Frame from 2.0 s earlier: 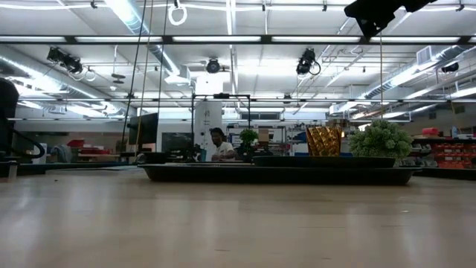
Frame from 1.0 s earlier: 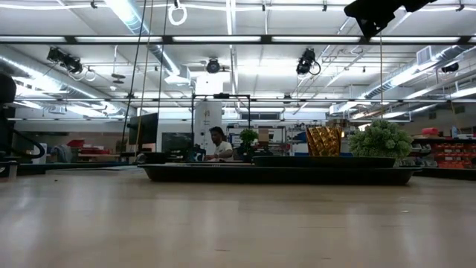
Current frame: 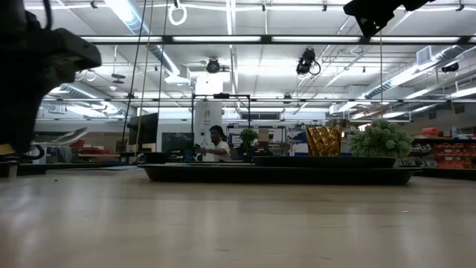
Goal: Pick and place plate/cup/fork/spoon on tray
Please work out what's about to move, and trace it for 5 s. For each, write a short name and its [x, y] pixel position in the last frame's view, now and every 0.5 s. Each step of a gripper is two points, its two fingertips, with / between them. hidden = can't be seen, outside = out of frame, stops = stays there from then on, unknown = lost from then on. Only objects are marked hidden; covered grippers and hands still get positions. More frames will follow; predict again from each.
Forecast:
metal spoon with wooden handle: [18, 147] [59, 147] [154, 129] [165, 138] [175, 148] [186, 158] hidden hidden hidden hidden hidden
robot's left gripper: [1, 155]/[14, 152] [64, 152]/[74, 150] [155, 133]/[162, 130] [186, 128]/[192, 124] [197, 128]/[202, 126] [188, 159]/[194, 158] [184, 173]/[191, 172] [181, 173]/[194, 171] [191, 131]/[199, 128] [198, 82]/[202, 76] [212, 60]/[214, 57]
robot's right gripper: outside/[348, 12] outside/[347, 10] outside/[346, 10] outside/[344, 6] outside/[345, 8] outside/[345, 8] outside/[345, 8] outside/[347, 10] [368, 10]/[355, 24] [395, 1]/[377, 17] [413, 4]/[393, 21]

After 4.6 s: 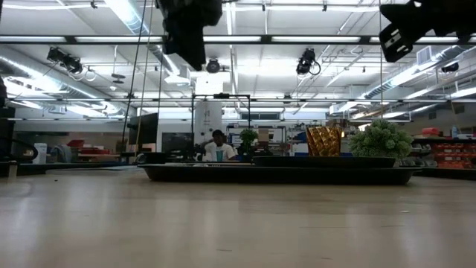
robot's left gripper: [200, 72]/[203, 66] [210, 67]/[210, 65] [195, 58]/[195, 57] [156, 21]/[155, 21] [134, 27]/[133, 26] [135, 37]/[134, 35] [115, 73]/[113, 71] [106, 65]/[104, 64] [104, 49]/[102, 47] [105, 39]/[102, 37] [105, 38]/[103, 37]
robot's right gripper: outside/[382, 12] [415, 6]/[395, 22] [412, 11]/[393, 28] outside/[383, 17] [397, 1]/[382, 18] [397, 1]/[382, 18] [397, 1]/[382, 18] [397, 1]/[382, 18] [397, 1]/[382, 18] [397, 1]/[382, 18] [387, 13]/[375, 24]

